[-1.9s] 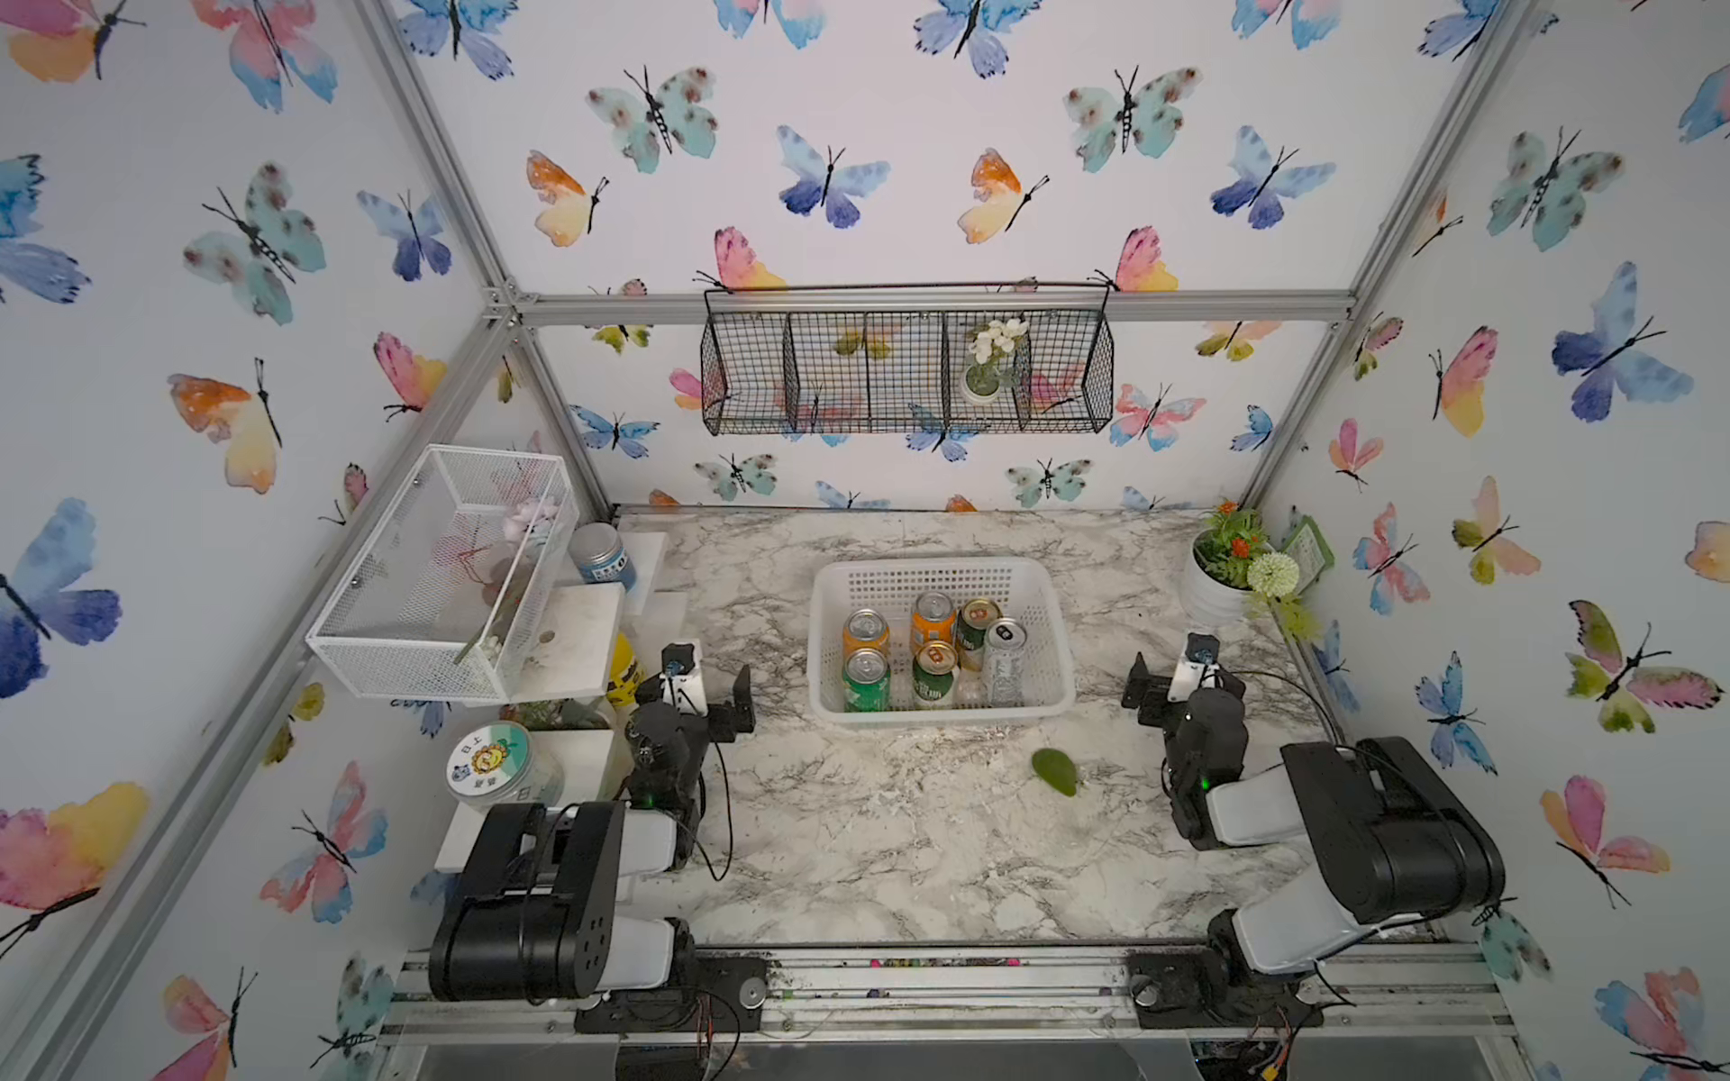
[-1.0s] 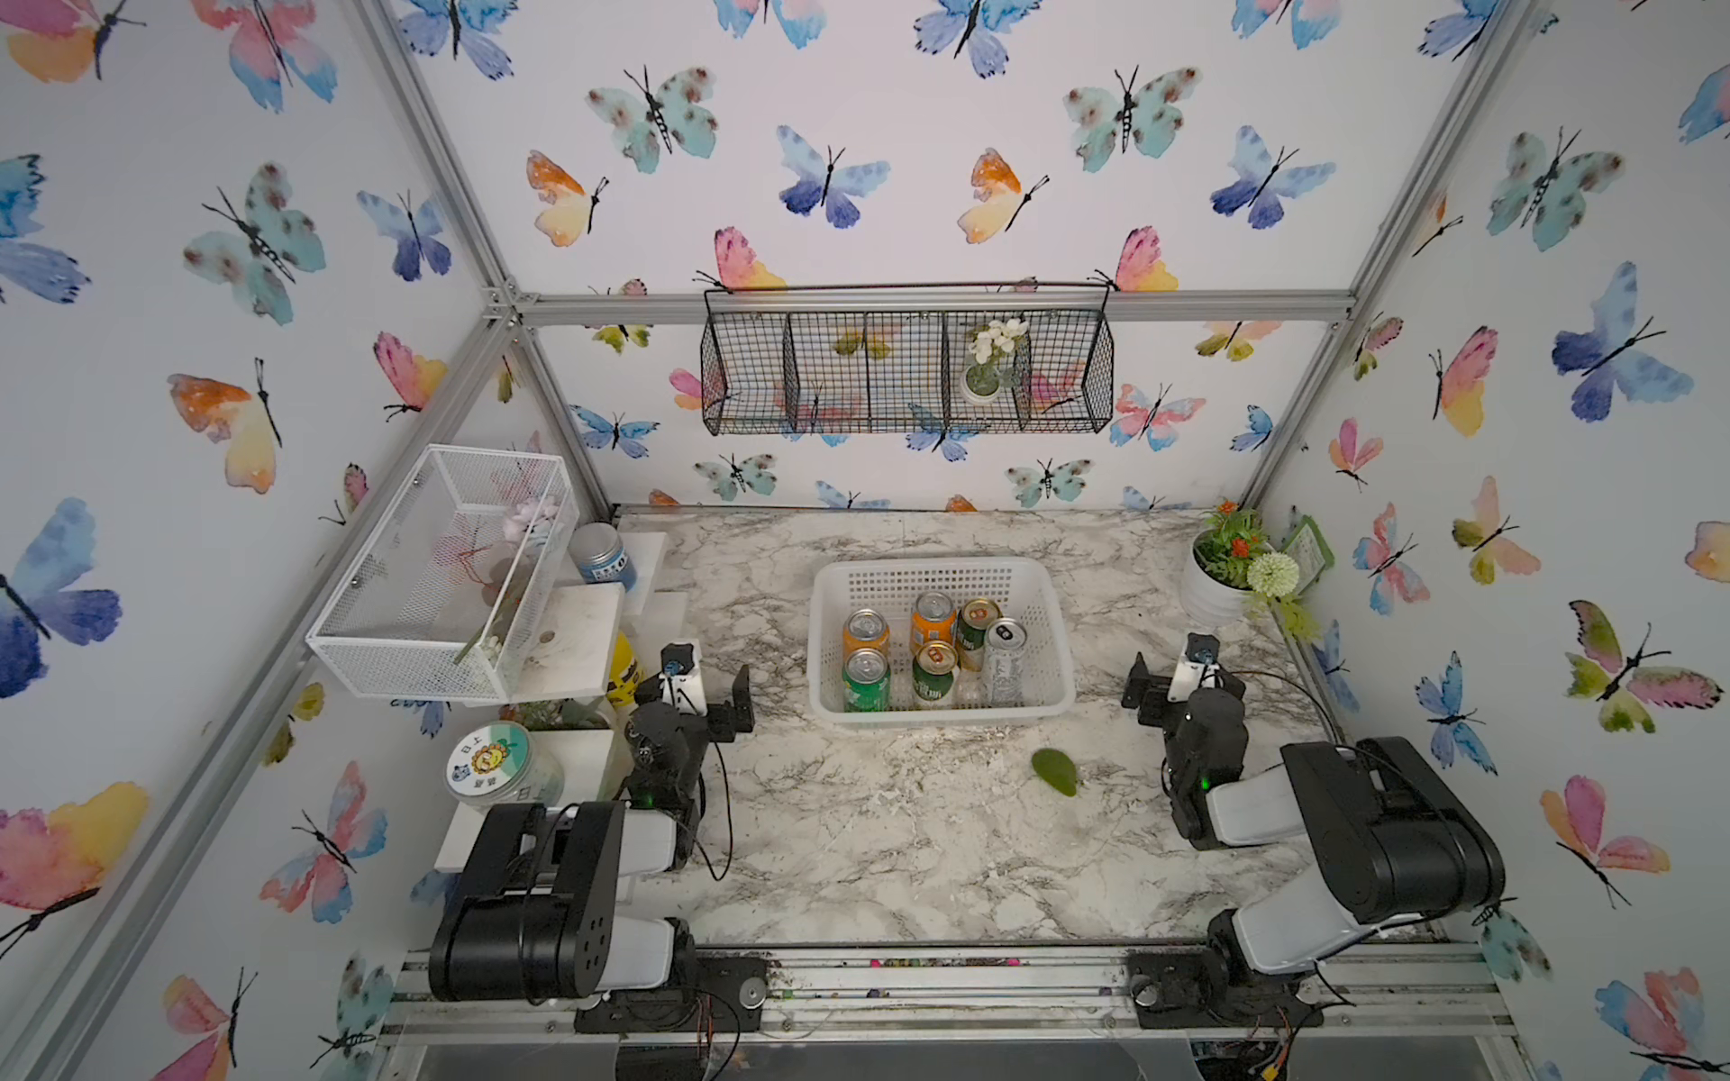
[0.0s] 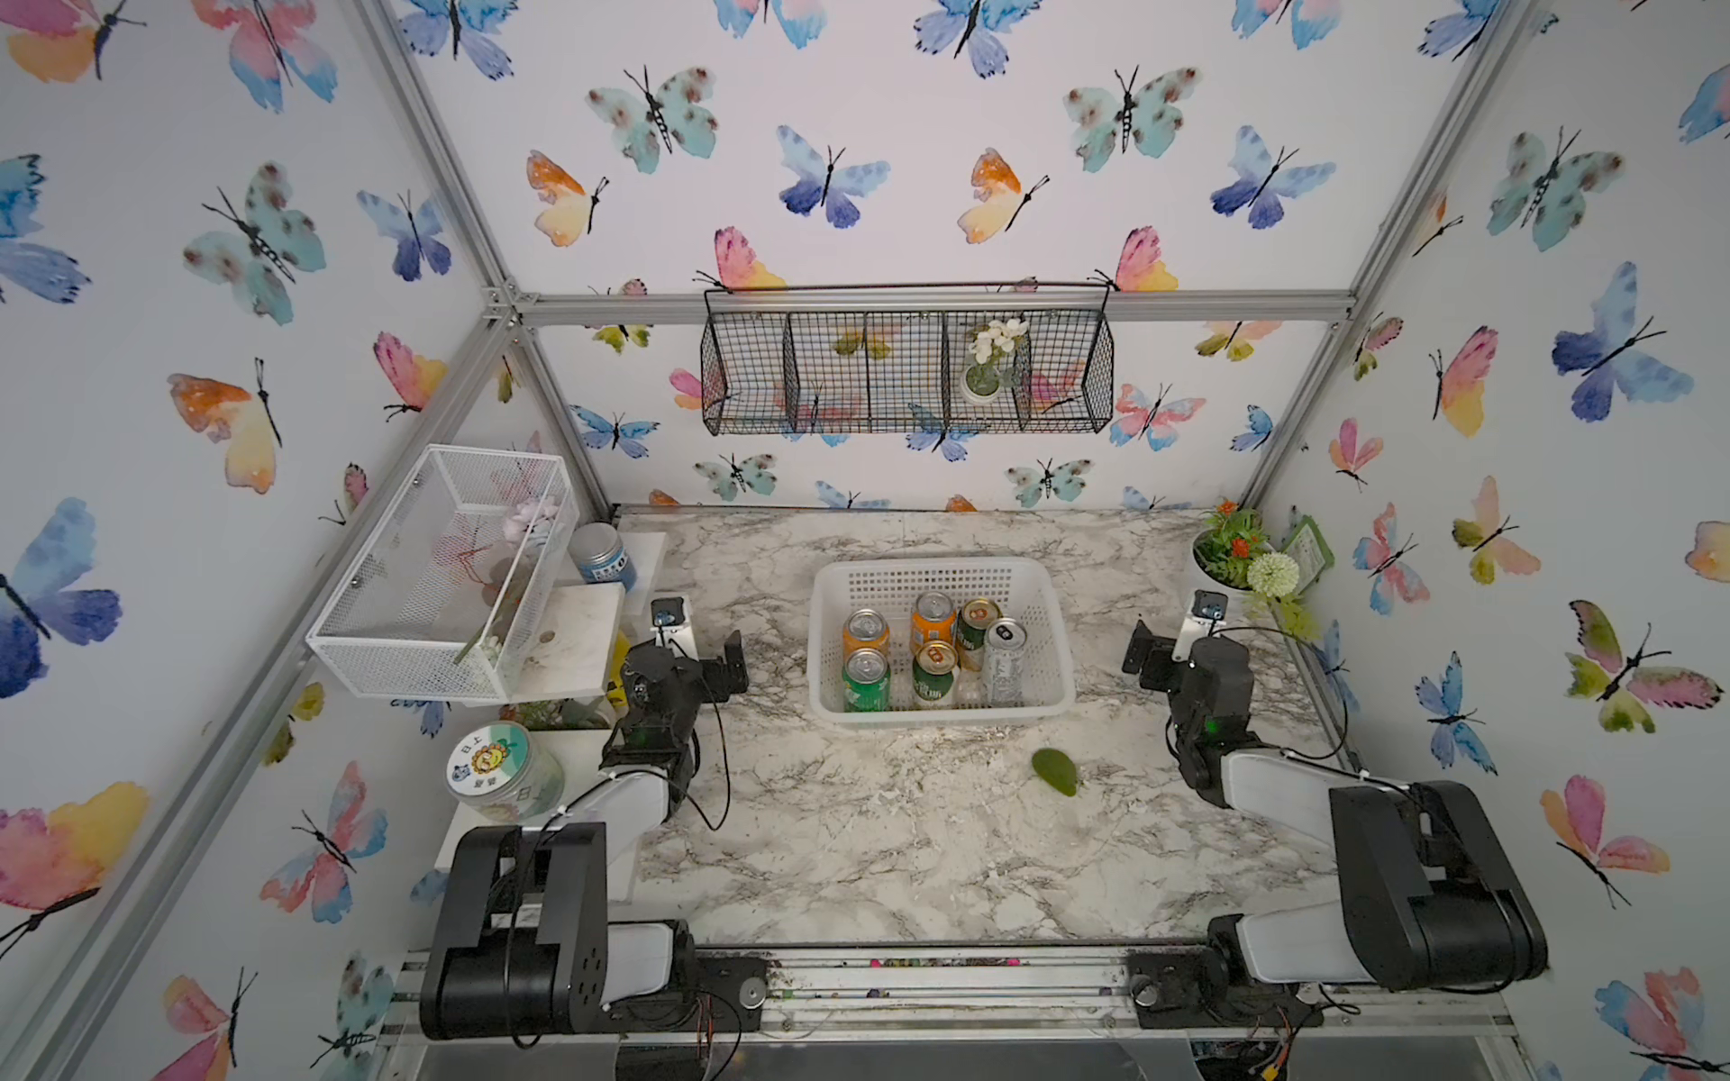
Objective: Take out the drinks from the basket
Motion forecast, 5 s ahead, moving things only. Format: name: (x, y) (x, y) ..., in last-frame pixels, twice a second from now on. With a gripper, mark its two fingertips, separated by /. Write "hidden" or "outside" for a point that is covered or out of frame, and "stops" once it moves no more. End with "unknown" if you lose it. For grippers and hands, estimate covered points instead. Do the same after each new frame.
silver drink can: (1003, 662) (1003, 662) (1003, 662) (1003, 662) (1003, 662) (1003, 662) (1003, 662) (1003, 662) (1003, 662) (1011, 659) (1017, 616)
left gripper: (738, 632)/(727, 651) (735, 595)/(714, 603) (757, 558)/(723, 562) (795, 600)/(757, 603) (841, 678)/(803, 665) (846, 681)/(808, 670) stops
right gripper: (1138, 622)/(1149, 640) (1143, 622)/(1164, 615) (1138, 623)/(1164, 595) (1081, 638)/(1084, 600) (1008, 651)/(1003, 608) (984, 665)/(978, 622) (987, 670)/(983, 627) (989, 676)/(987, 632) (992, 676)/(989, 635) (1003, 668)/(1000, 624) (1009, 627)/(1006, 581)

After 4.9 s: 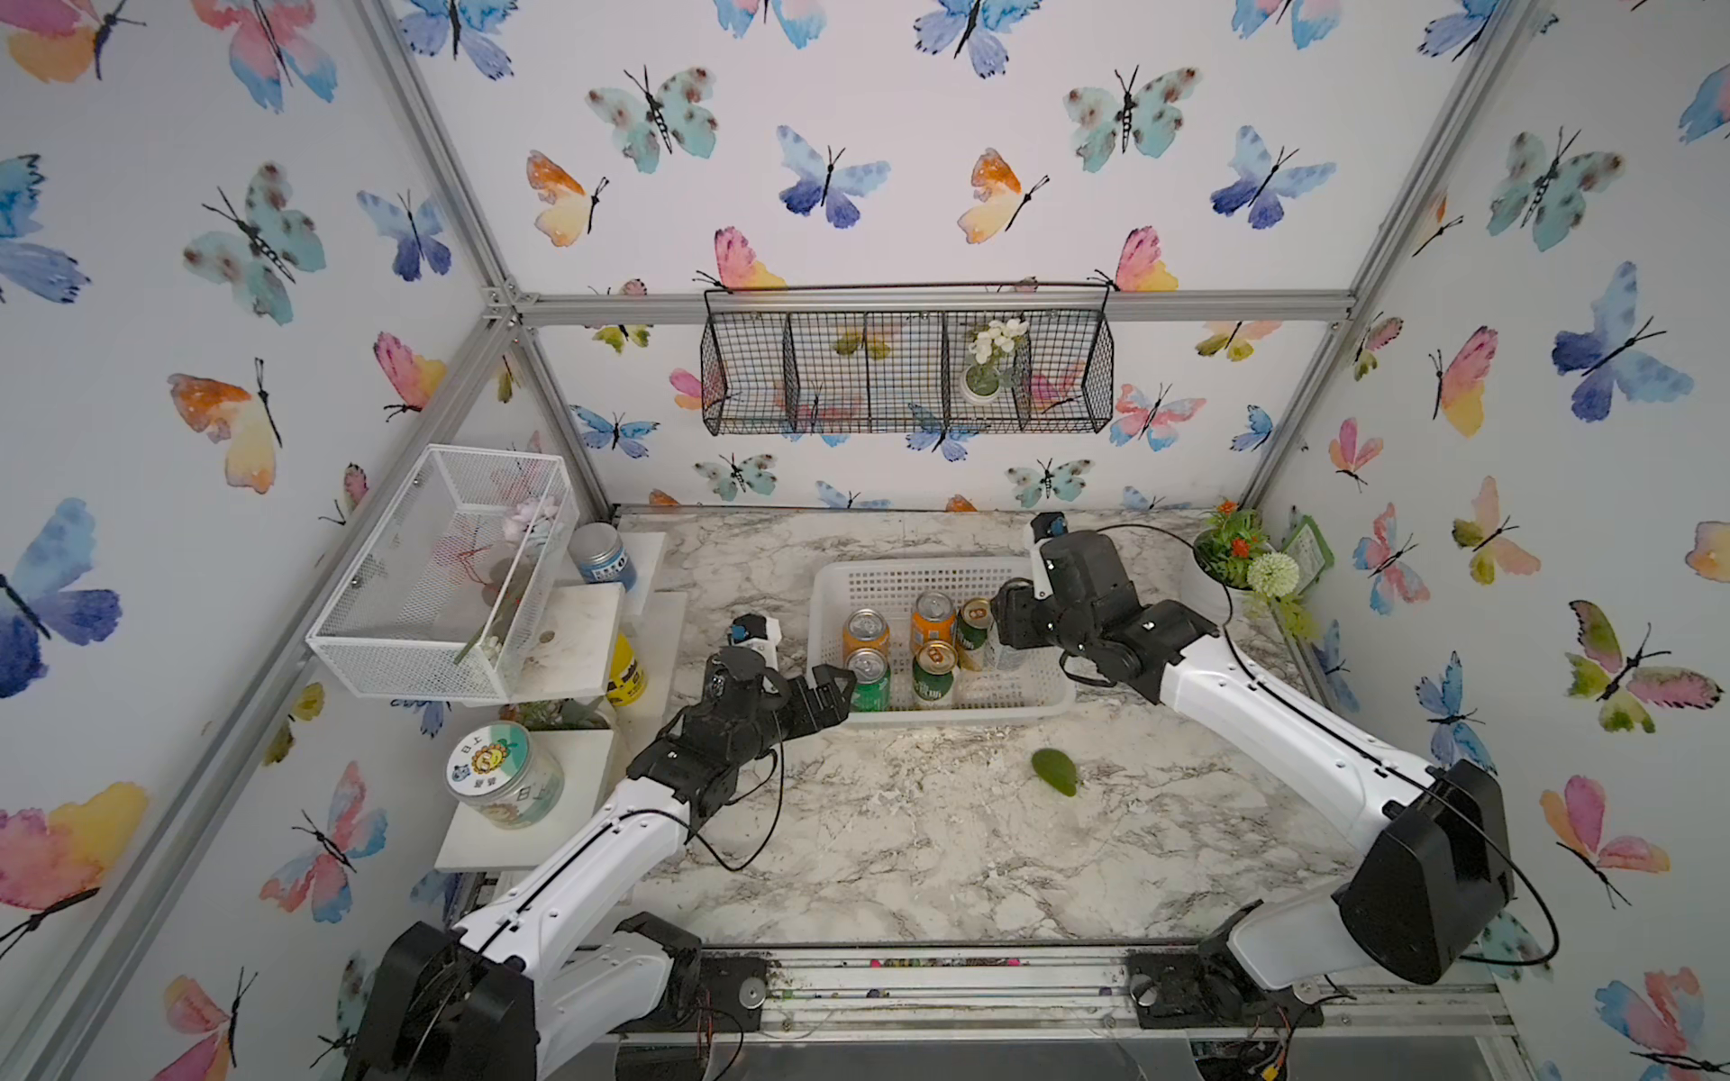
silver drink can: (1014, 630) (1033, 559) (1119, 540) (1096, 581) (1085, 601) stops
left gripper: (854, 678)/(816, 668) (854, 681)/(816, 670) (852, 681)/(816, 670) (850, 681)/(814, 670) (849, 681)/(814, 670) (857, 665)/(820, 652) (913, 674)/(892, 644) (950, 679)/(940, 639) (960, 684)/(952, 642) stops
right gripper: (1006, 640)/(1003, 595) (1022, 573)/(1019, 527) (1106, 543)/(1119, 500) (1082, 578)/(1096, 540) (1062, 584)/(1075, 544) (1071, 563)/(1082, 518) (1068, 590)/(1077, 544) (1065, 607)/(1073, 561) stops

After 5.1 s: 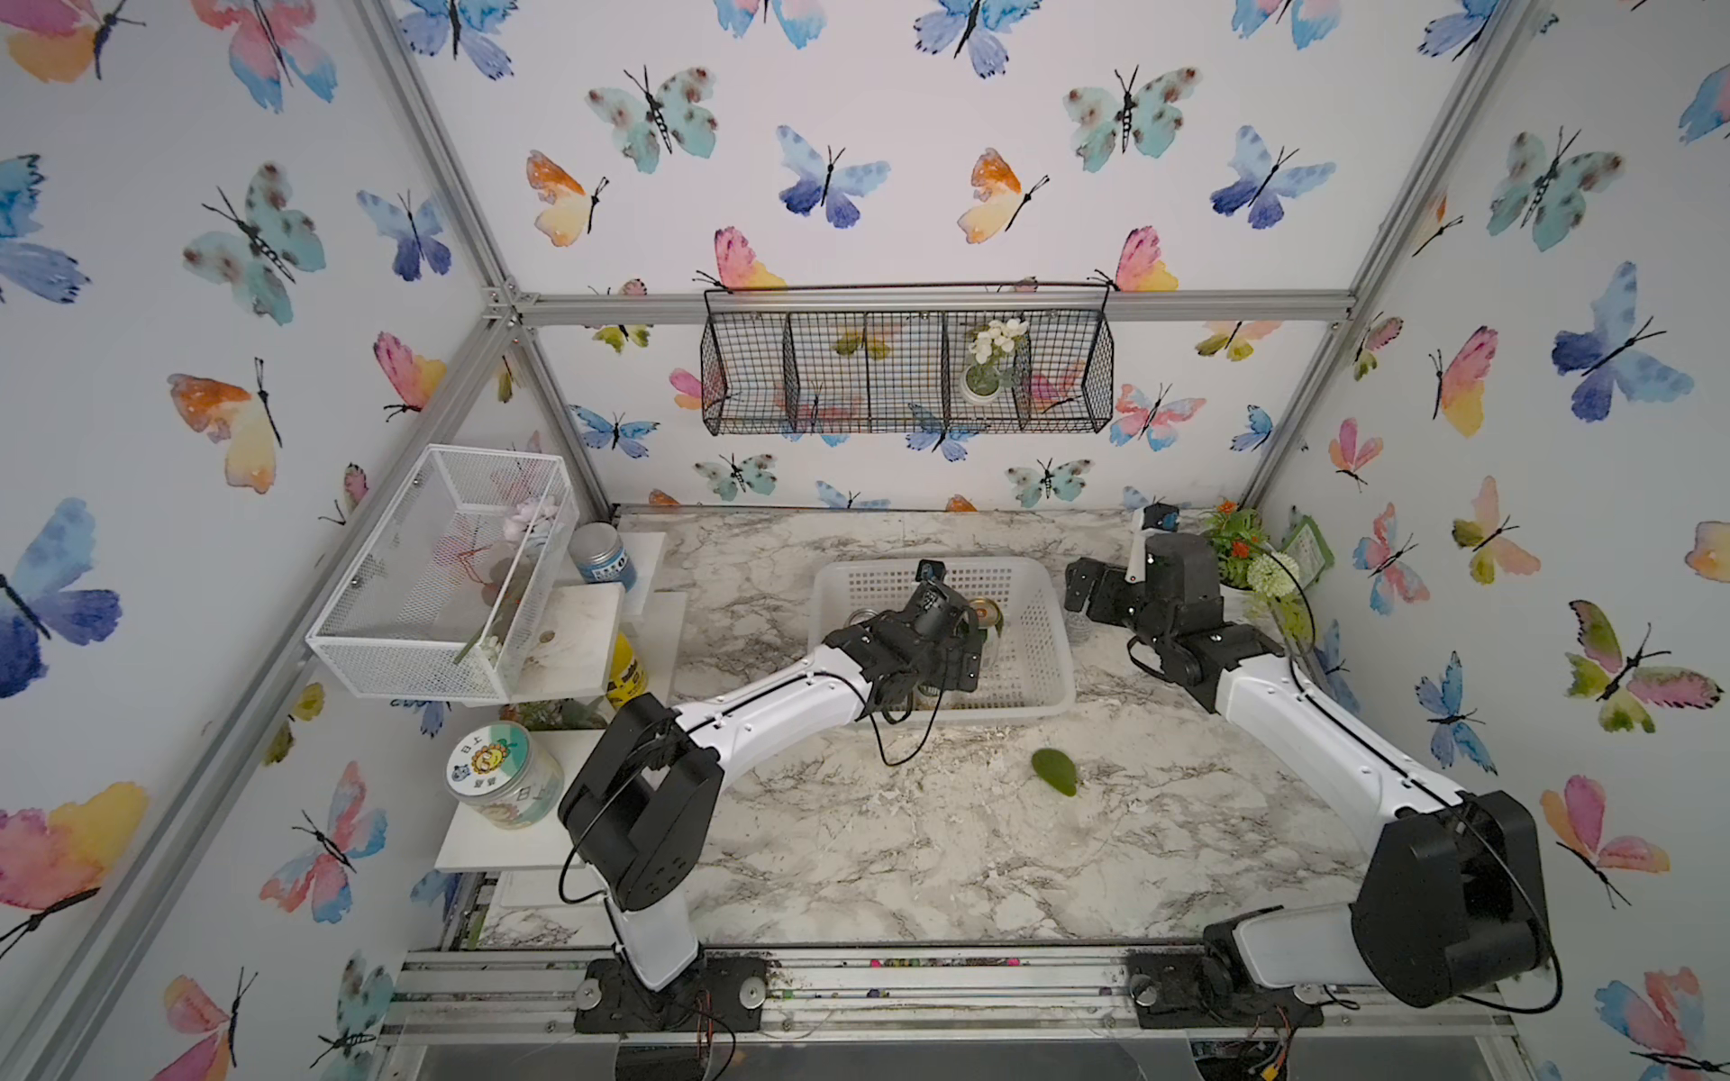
green can with gold top: (933, 673) (933, 673) (933, 673) (933, 673) (938, 662) hidden hidden (776, 600) stops
left gripper: (968, 689)/(957, 649) (973, 682)/(959, 644) (965, 695)/(949, 657) (949, 695)/(935, 657) (960, 678)/(938, 643) (930, 630)/(919, 584) (843, 601)/(811, 574) (803, 599)/(763, 580) (810, 602)/(760, 583) (825, 589)/(768, 570) (832, 576)/(792, 551)

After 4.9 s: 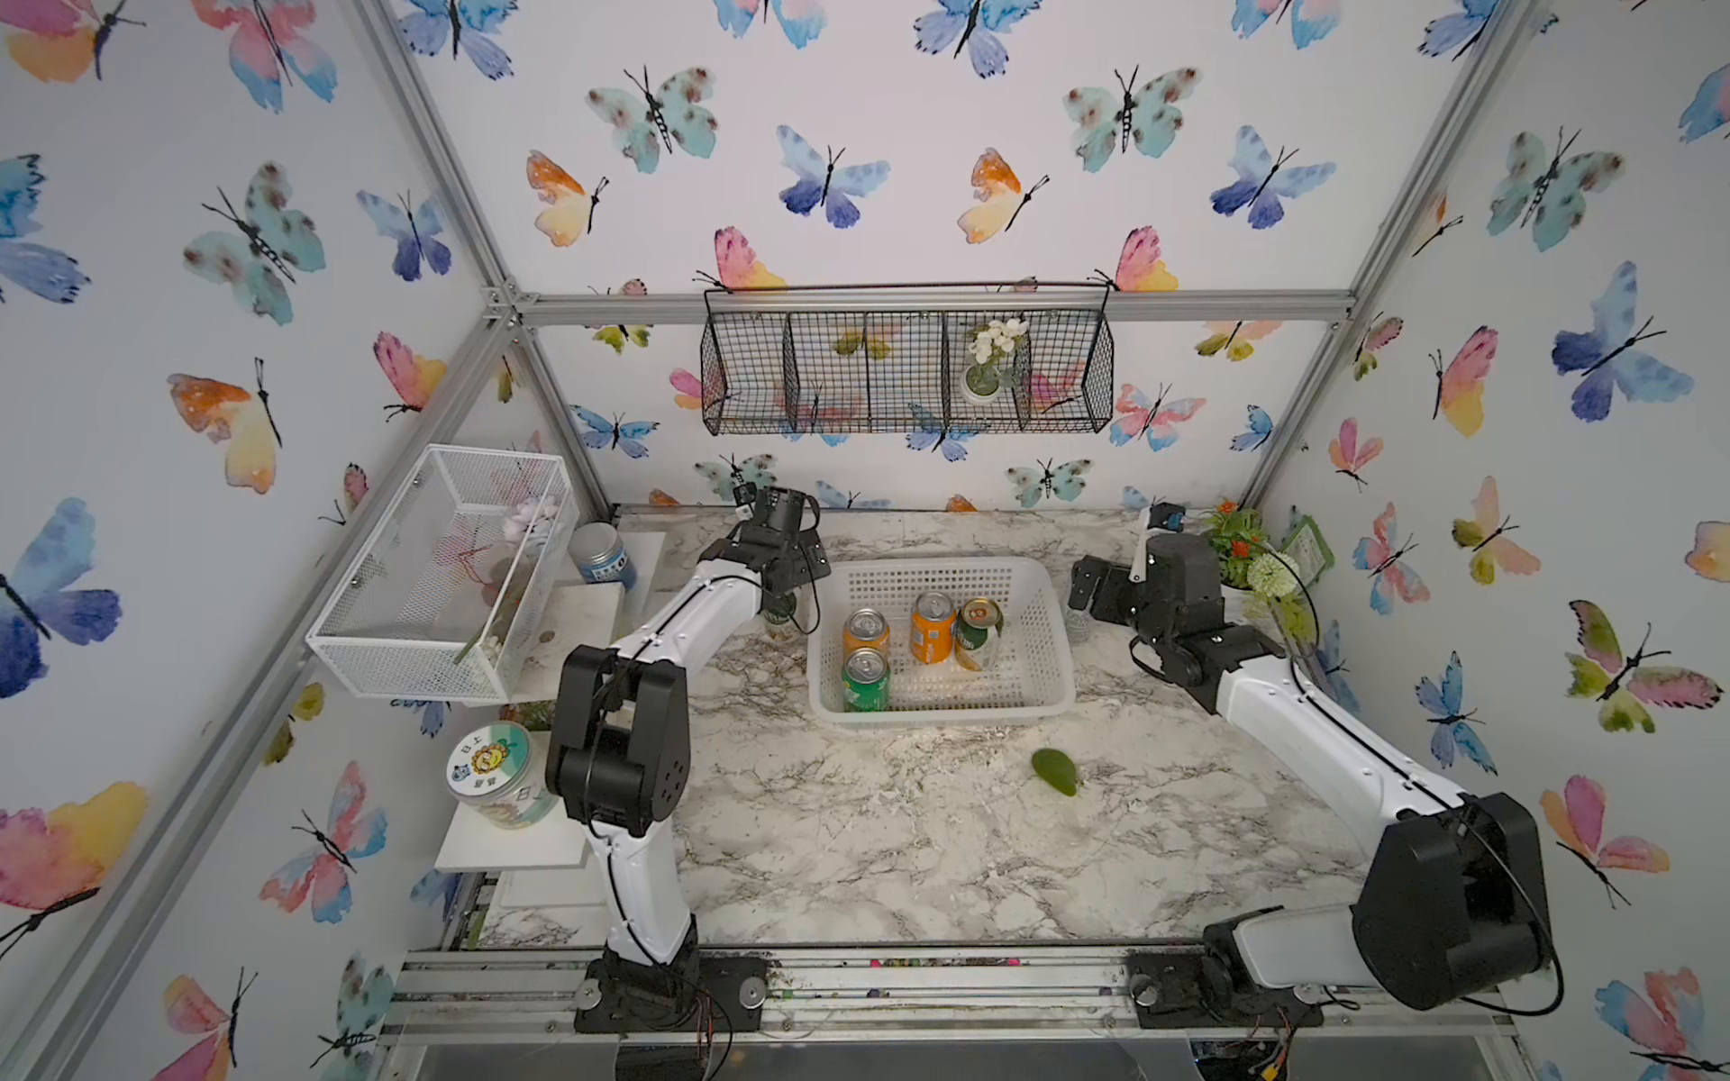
green can with gold top: (976, 632) (976, 632) (976, 632) (976, 632) (976, 632) (976, 632) (982, 631) (1011, 600) (1068, 604) (1092, 635) (1093, 656)
left gripper: (827, 573)/(781, 554) (852, 586)/(835, 538) (846, 632)/(830, 584) stops
right gripper: (1071, 608)/(1081, 559) (1022, 630)/(1019, 586) (965, 640)/(968, 595) (964, 642)/(966, 598) (962, 644)/(965, 601) (960, 646)/(963, 605) (970, 644)/(972, 602) (1002, 624)/(1000, 579) (1053, 629)/(1055, 583) (1071, 649)/(1080, 606) (1069, 662)/(1082, 622)

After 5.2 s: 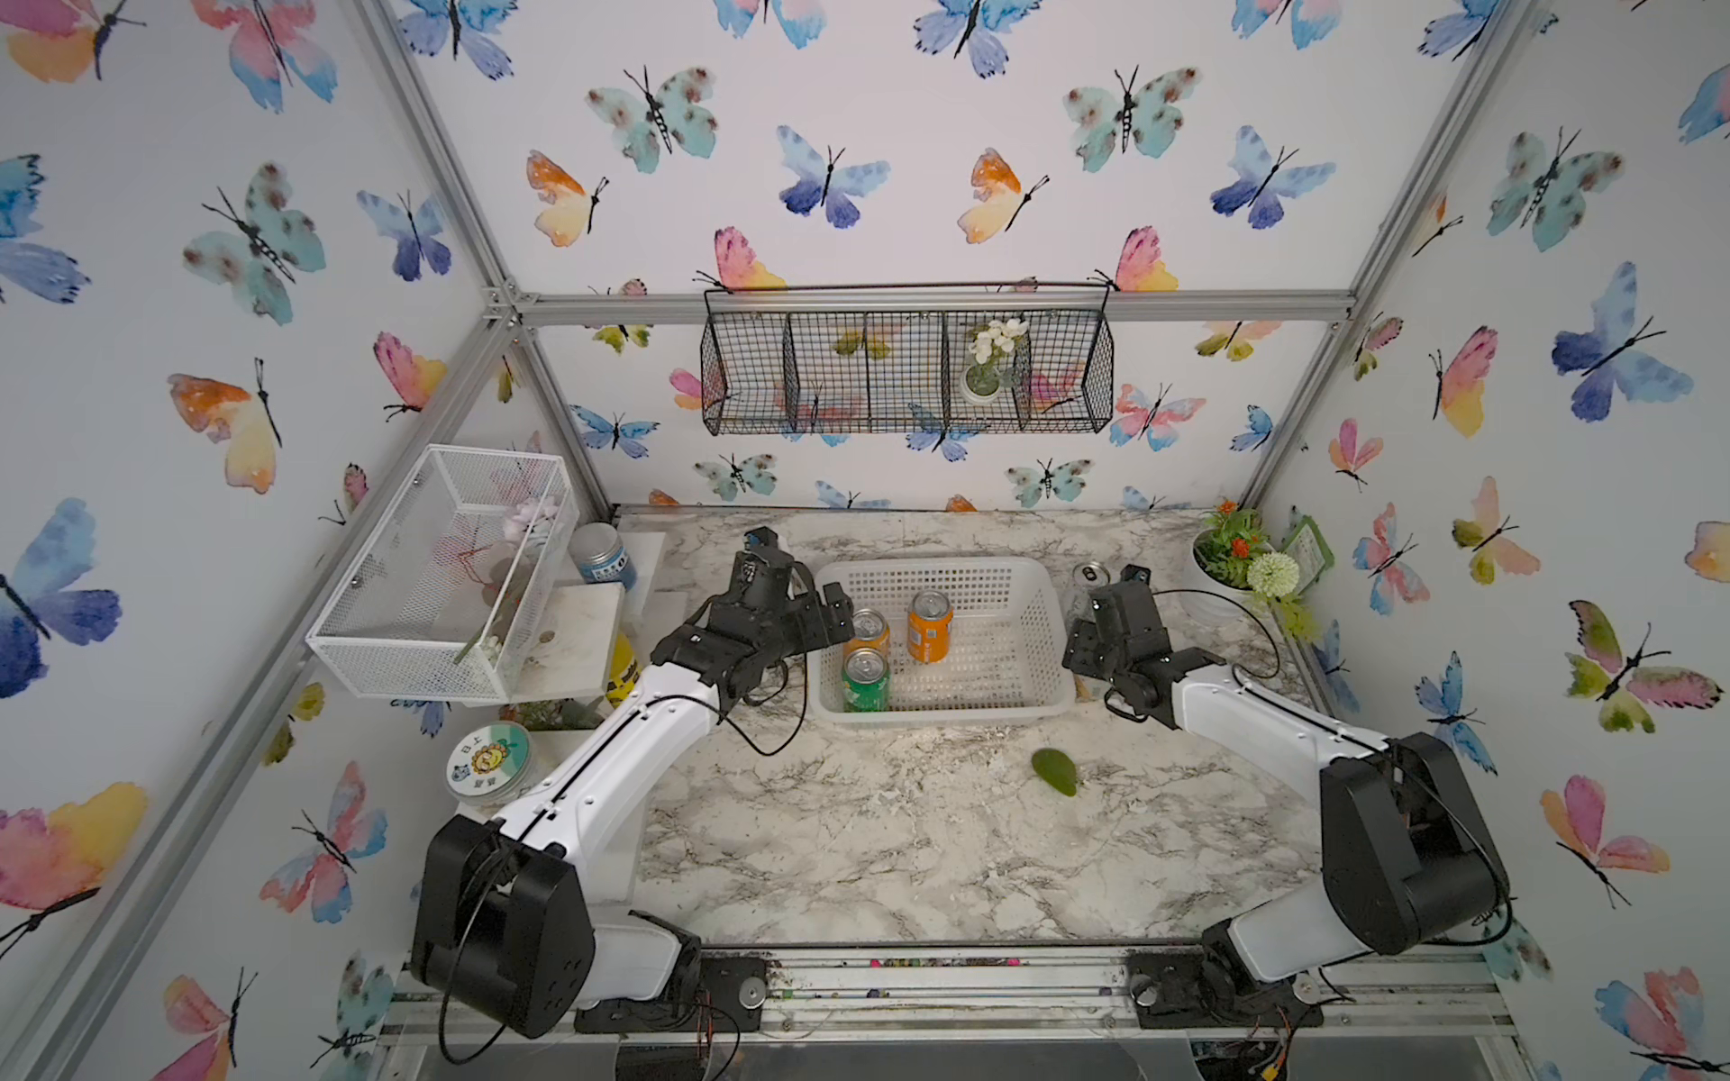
left gripper: (854, 632)/(838, 584) (854, 632)/(838, 584) (857, 632)/(842, 583) (886, 628)/(874, 576) (950, 612)/(946, 561) (962, 626)/(965, 578) (962, 630)/(967, 583) (962, 632)/(967, 586) (960, 627)/(965, 581) (960, 632)/(965, 586) (943, 638)/(946, 600)
right gripper: (1071, 668)/(1084, 627) (1057, 651)/(1071, 608) (1067, 636)/(1085, 590) stops

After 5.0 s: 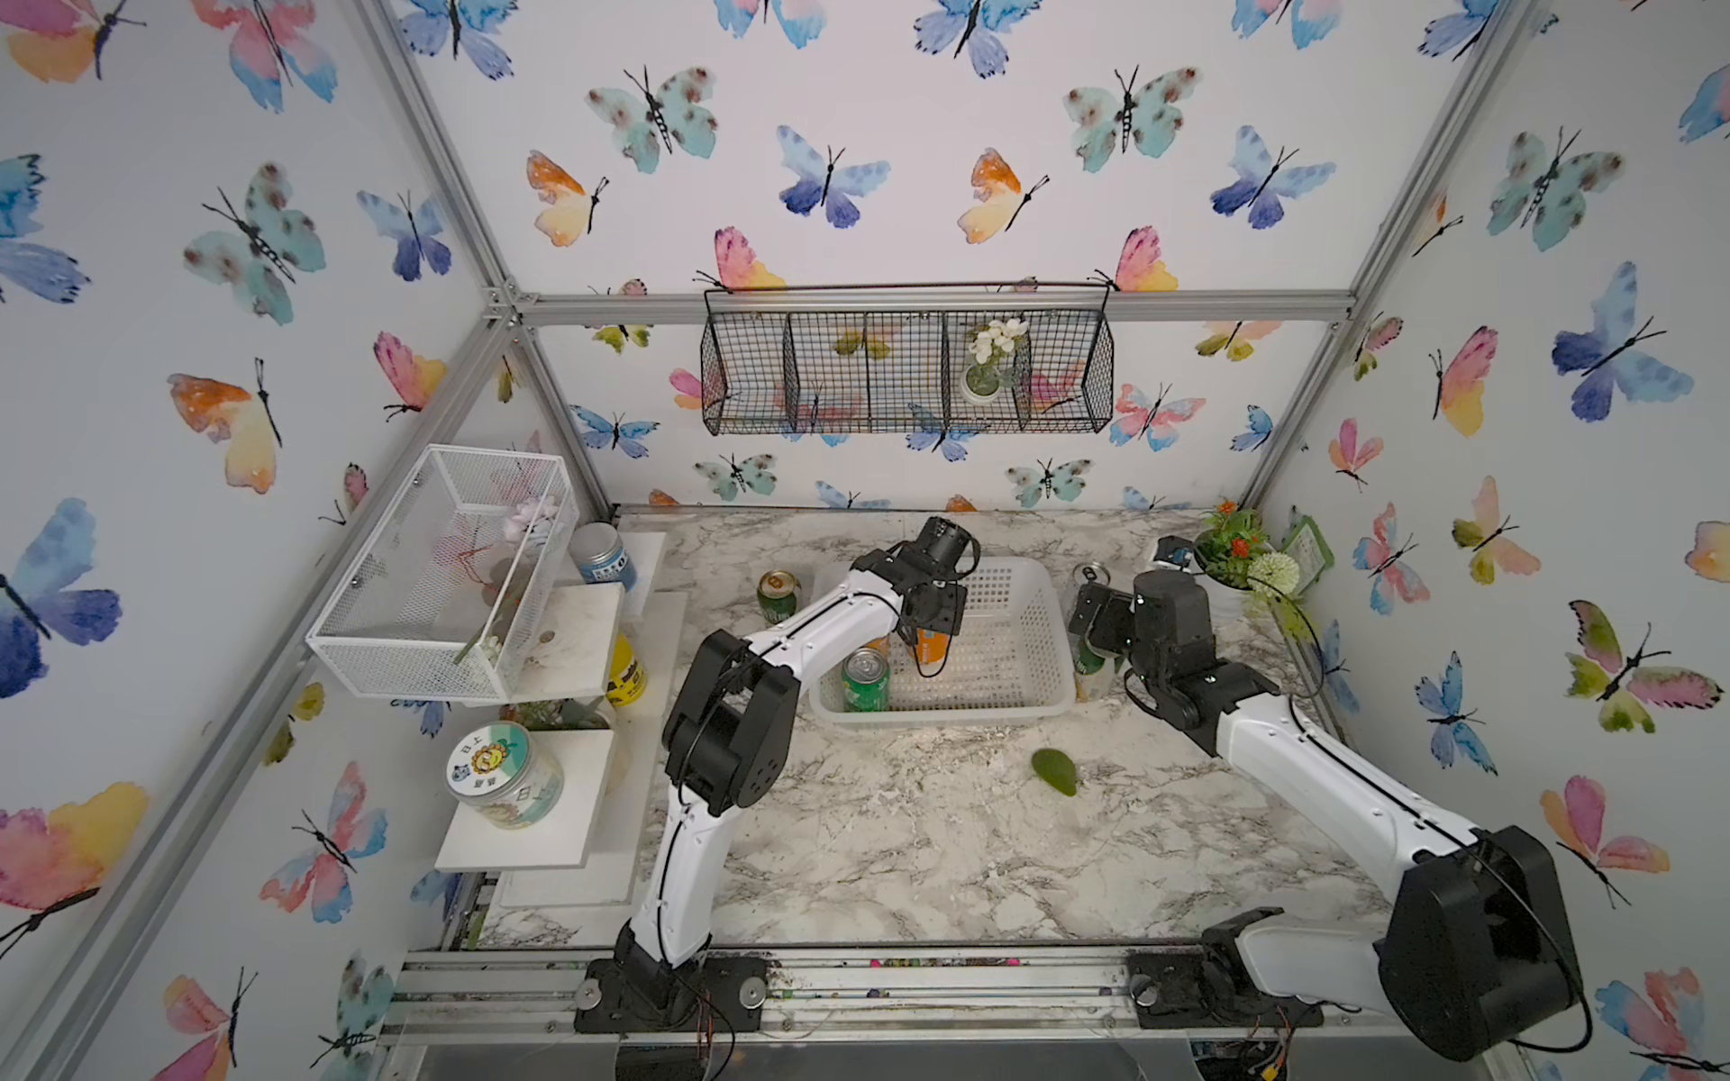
orange soda can: (933, 632) (933, 630) (933, 611) (915, 581) (864, 596) (828, 624) (792, 651) stops
left gripper: (943, 638)/(946, 600) (943, 635)/(946, 597) (946, 616)/(951, 576) (933, 594)/(940, 546) (885, 608)/(891, 559) (847, 627)/(848, 584) (808, 646)/(805, 608) (815, 633)/(809, 590) (824, 625)/(812, 576) (820, 642)/(807, 589) (819, 646)/(805, 592)
right gripper: (1073, 630)/(1089, 584) (1073, 630)/(1089, 584) (1073, 627)/(1089, 581) (1073, 627)/(1089, 581) (1073, 627)/(1089, 581) (1073, 627)/(1089, 581) (1073, 627)/(1089, 581) (1068, 627)/(1079, 581) (1041, 637)/(1041, 591) (933, 685)/(910, 644) (887, 708)/(860, 670)

